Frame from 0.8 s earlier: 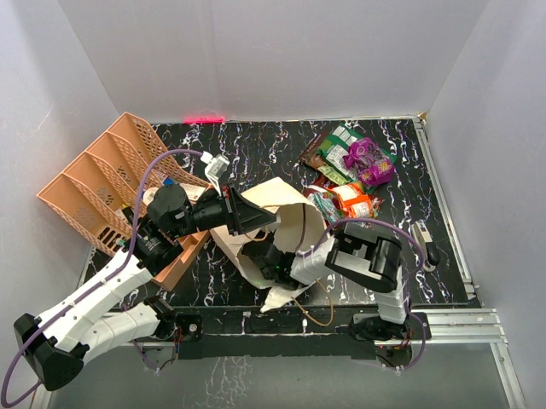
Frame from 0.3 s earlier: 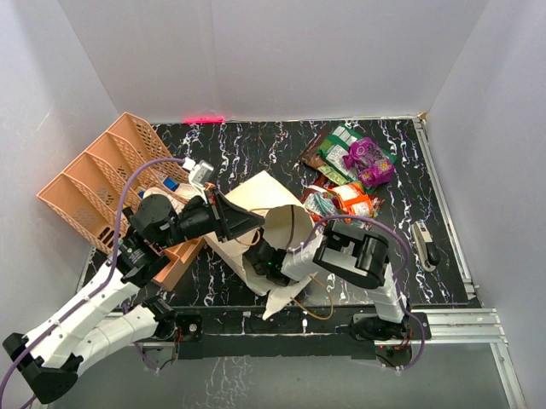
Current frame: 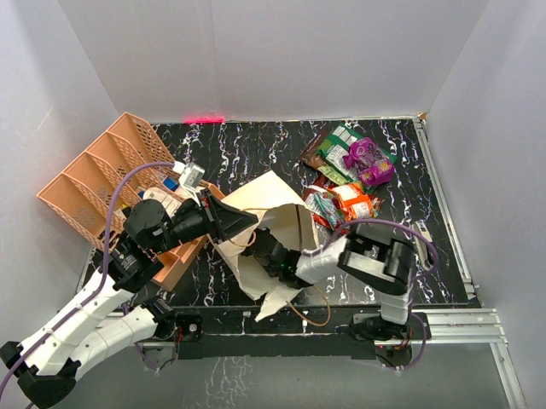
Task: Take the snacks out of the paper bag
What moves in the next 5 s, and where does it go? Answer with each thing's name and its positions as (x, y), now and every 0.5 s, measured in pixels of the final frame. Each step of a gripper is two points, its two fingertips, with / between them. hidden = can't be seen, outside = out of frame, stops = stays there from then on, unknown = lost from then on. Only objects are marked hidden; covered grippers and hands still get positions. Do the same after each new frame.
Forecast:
paper bag: (264, 238) (269, 231) (271, 232) (265, 231) (263, 229) (266, 234) (265, 233) (266, 236) (260, 237) (276, 228) (279, 225)
yellow M&M's packet: hidden (252, 246) (254, 245) hidden hidden (249, 244) (251, 257) (274, 218) (323, 126) (351, 140) (341, 159)
robot's left gripper: (257, 216)/(257, 216) (246, 208)/(246, 208) (251, 209)/(251, 209) (263, 222)/(263, 222) (261, 224)/(261, 224) (254, 221)/(254, 221) (252, 216)/(253, 216) (258, 203)/(258, 203) (265, 177)/(265, 177) (271, 162)/(271, 162) (290, 171)/(290, 171)
robot's right gripper: (237, 231)/(238, 230) (251, 250)/(253, 249) (266, 247)/(270, 245) (235, 245)/(254, 235) (242, 246)/(251, 240) (253, 245)/(255, 244) (259, 254)/(260, 252) (283, 230)/(284, 228) (335, 126)/(338, 126) (358, 147)/(361, 147) (349, 162)/(351, 162)

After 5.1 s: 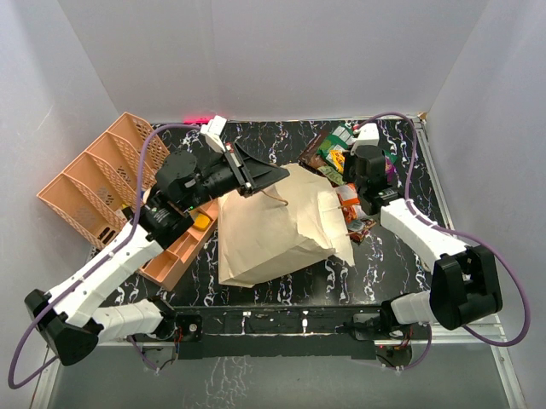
paper bag: (280, 225) (300, 221) (289, 233) (270, 228) (248, 226) (245, 225) (260, 229) (269, 247) (265, 241) (260, 236) (252, 237)
yellow M&M's packet: (340, 161) (348, 162) (348, 162) (342, 162) (331, 174) (329, 176) hidden hidden (329, 176) stops
robot's left gripper: (288, 171)/(288, 171) (307, 149)/(306, 149) (303, 172)/(303, 172) (238, 204)/(238, 204) (190, 215)/(190, 215) (186, 208)/(186, 208) (247, 201)/(247, 201) (238, 190)/(239, 190) (224, 180)/(224, 180) (197, 174)/(203, 173) (165, 156)/(201, 150)
robot's right gripper: (348, 162)/(350, 162) (349, 163)/(351, 163) (358, 163)/(360, 163) (349, 162)/(351, 162) (341, 172)/(343, 171) (318, 175)/(339, 169) (281, 196)/(301, 191) (281, 196)/(303, 192) (303, 166)/(337, 164) (326, 141)/(363, 145) (340, 134)/(379, 128)

